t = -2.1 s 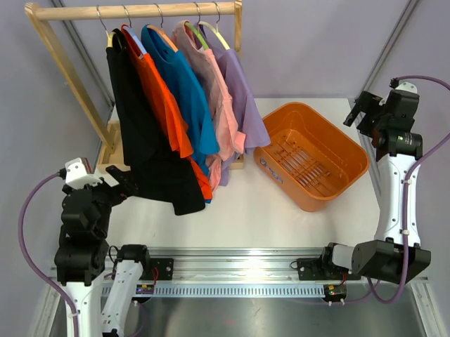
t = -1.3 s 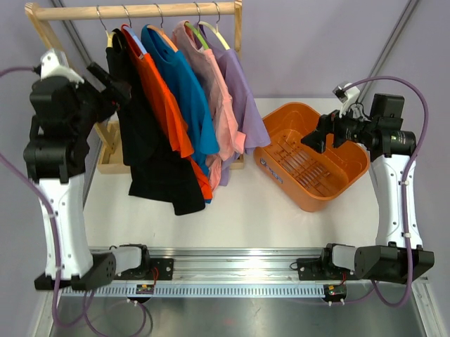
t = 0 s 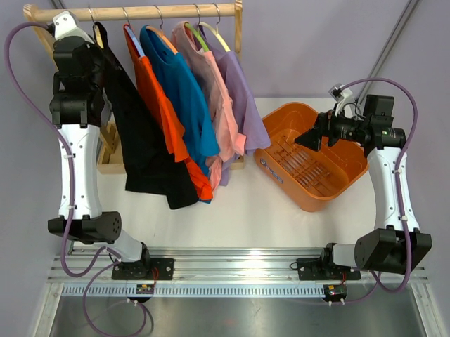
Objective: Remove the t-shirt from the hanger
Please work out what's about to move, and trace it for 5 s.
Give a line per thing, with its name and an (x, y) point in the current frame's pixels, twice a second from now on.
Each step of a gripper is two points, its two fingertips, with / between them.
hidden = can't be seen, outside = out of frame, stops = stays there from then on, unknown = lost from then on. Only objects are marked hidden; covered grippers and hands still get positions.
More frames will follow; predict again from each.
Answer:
black t-shirt: (146, 138) (141, 134) (140, 134) (142, 149) (150, 180) (159, 193) (162, 196) (168, 201) (180, 203) (189, 202) (192, 202)
yellow hanger: (105, 55) (99, 51) (99, 54) (104, 80) (130, 134) (165, 170) (181, 182) (193, 183) (213, 180) (230, 178) (233, 178)
robot's left gripper: (106, 58)/(109, 57) (100, 59)/(102, 57) (103, 60)/(105, 58) (102, 89)/(105, 87) (128, 152)/(130, 151) (164, 194)/(166, 194) (175, 201)/(177, 201) (180, 202)/(180, 202) (202, 198)/(203, 198) (217, 188)/(218, 188) (220, 190)/(220, 190)
robot's right gripper: (295, 140)/(308, 131) (294, 144)/(305, 134) (294, 148)/(304, 137) (293, 153)/(301, 141) (278, 175)/(280, 157) (269, 194)/(261, 171) (263, 204)/(252, 179) (259, 200)/(247, 175) (252, 184)/(241, 157) (253, 189)/(243, 166) (249, 180)/(245, 171)

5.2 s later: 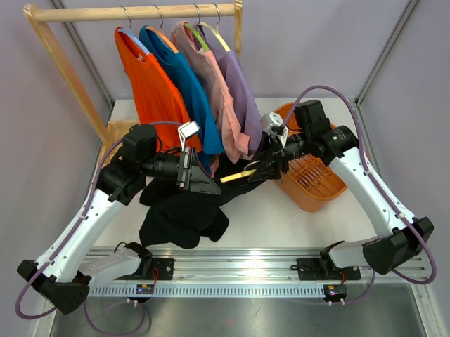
black t-shirt: (193, 202) (202, 205) (212, 210) (217, 212) (216, 211) (215, 211) (214, 211) (214, 211) (215, 210) (216, 210) (218, 207)
yellow hanger: (234, 178) (238, 181) (243, 187) (244, 188) (242, 187) (242, 187) (241, 187) (239, 186) (236, 186) (233, 185) (228, 182)
robot's left gripper: (220, 190)/(221, 190) (222, 188)/(222, 188) (211, 176)/(218, 184) (217, 168)/(225, 187) (235, 176)/(239, 194) (235, 175)/(238, 187) (233, 177)/(236, 195) (236, 185)/(236, 190) (236, 188)/(236, 190) (231, 187)/(232, 190) (222, 189)/(224, 191)
robot's right gripper: (248, 179)/(245, 171) (248, 178)/(246, 173) (254, 188)/(253, 185) (254, 192)/(253, 189) (247, 188)/(246, 186) (246, 189)/(245, 186) (246, 189)/(245, 186) (244, 190)/(243, 188) (244, 190)/(243, 188) (247, 181)/(243, 168) (259, 173)/(262, 163)

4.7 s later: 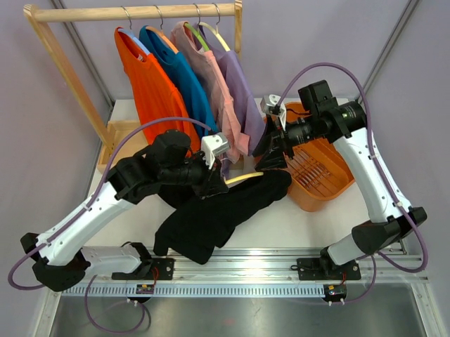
black t-shirt: (216, 209) (221, 206) (221, 206) (219, 205) (221, 194) (230, 178) (240, 164) (236, 166) (229, 179) (220, 193) (225, 195)
yellow hanger: (232, 185) (225, 180) (224, 178) (221, 177) (217, 167) (217, 154) (220, 147) (213, 151) (206, 159) (198, 167) (208, 162)
robot's left gripper: (227, 187)/(228, 189) (221, 186)/(223, 187) (224, 182)/(226, 183) (219, 182)/(221, 183) (215, 170)/(217, 171) (215, 154)/(217, 156) (221, 143)/(223, 145) (209, 150)/(210, 152) (202, 162)/(204, 165) (192, 171)/(194, 173) (206, 166)/(208, 167)
robot's right gripper: (255, 169)/(253, 156) (254, 165)/(261, 158) (247, 161)/(254, 157) (248, 158)/(248, 158) (236, 137)/(236, 137) (235, 114)/(235, 114) (247, 87)/(247, 87) (263, 83)/(263, 83) (277, 88)/(277, 88) (271, 110)/(271, 109) (232, 150)/(239, 135)

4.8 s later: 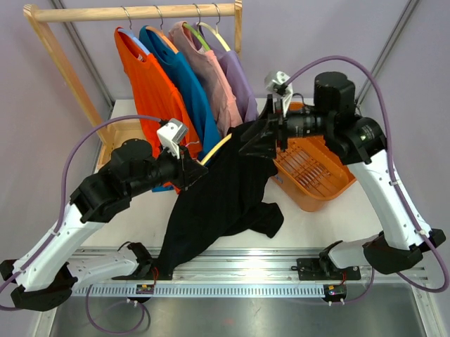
black t-shirt: (224, 195) (226, 193) (228, 192) (229, 187) (229, 185) (227, 187) (225, 190) (220, 193) (242, 184) (250, 185) (250, 185)
yellow hanger: (207, 163) (209, 161) (210, 161) (208, 161) (210, 161) (208, 162) (207, 163) (206, 164) (257, 163) (277, 167) (275, 168)
robot's left gripper: (205, 167)/(207, 168) (208, 164)/(210, 165) (207, 165)/(209, 166) (206, 168)/(208, 169) (208, 169)/(210, 170) (205, 168)/(207, 170) (204, 169)/(206, 171) (201, 168)/(203, 170) (197, 169)/(199, 171) (197, 184)/(197, 184) (251, 177)/(264, 193)
robot's right gripper: (241, 149)/(242, 136) (224, 142)/(239, 136) (234, 136)/(235, 136) (255, 117)/(255, 117) (262, 116)/(262, 116) (264, 118)/(264, 118) (266, 123)/(266, 123) (265, 128)/(265, 128) (279, 127)/(279, 127) (288, 131)/(288, 131) (281, 130)/(281, 130)

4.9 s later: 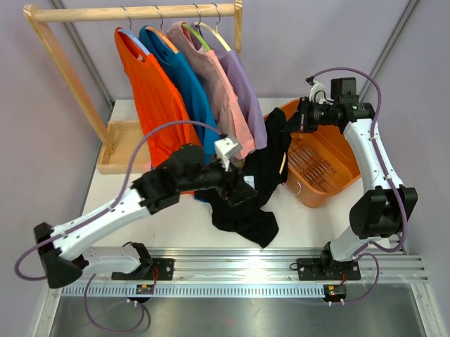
black t-shirt: (250, 185) (250, 185) (250, 185) (240, 192) (234, 197) (231, 199) (226, 204) (228, 209) (231, 211) (233, 208) (228, 212)
yellow hanger: (275, 168) (274, 168) (271, 167) (254, 175) (241, 188) (237, 194) (233, 196) (231, 192) (229, 186) (229, 181) (231, 178)
robot's left gripper: (245, 176)/(257, 192) (263, 181)/(279, 198) (266, 177)/(278, 187) (259, 190)/(260, 191) (238, 210)/(238, 211) (234, 222)/(234, 223) (229, 224)/(229, 225) (228, 220)/(229, 221) (234, 204)/(234, 204) stops
robot's right gripper: (281, 130)/(281, 130) (280, 128)/(280, 128) (281, 128)/(281, 128) (283, 130)/(283, 130) (276, 128)/(276, 128) (273, 131)/(273, 131) (268, 139)/(268, 139) (269, 144)/(269, 144) (272, 144)/(272, 144) (278, 141)/(278, 141) (270, 156)/(270, 156)

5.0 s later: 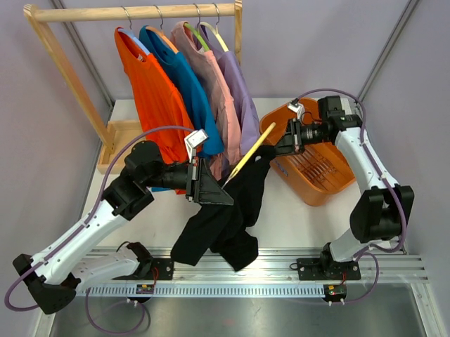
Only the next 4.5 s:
black t-shirt: (228, 212) (232, 212) (226, 218) (221, 224) (219, 225) (219, 226) (219, 223) (220, 220) (220, 217) (218, 214)
yellow hanger: (231, 178) (232, 180) (229, 191) (226, 202) (225, 204) (224, 202) (226, 202) (241, 191) (242, 186) (245, 181)
robot's left gripper: (233, 201)/(233, 201) (235, 205)/(235, 205) (226, 203)/(226, 204) (220, 224)/(220, 224) (221, 227)/(221, 228) (220, 223)/(220, 223) (217, 209)/(219, 217) (181, 181)/(201, 191) (202, 191)/(222, 195) (198, 182)/(198, 182)
robot's right gripper: (271, 154)/(271, 154) (272, 150)/(273, 148) (283, 175)/(286, 153) (265, 182)/(254, 151) (245, 186)/(233, 163) (244, 197)/(234, 181) (243, 196)/(242, 194) (263, 191)/(263, 190) (257, 184)/(257, 183) (257, 183)/(257, 182)

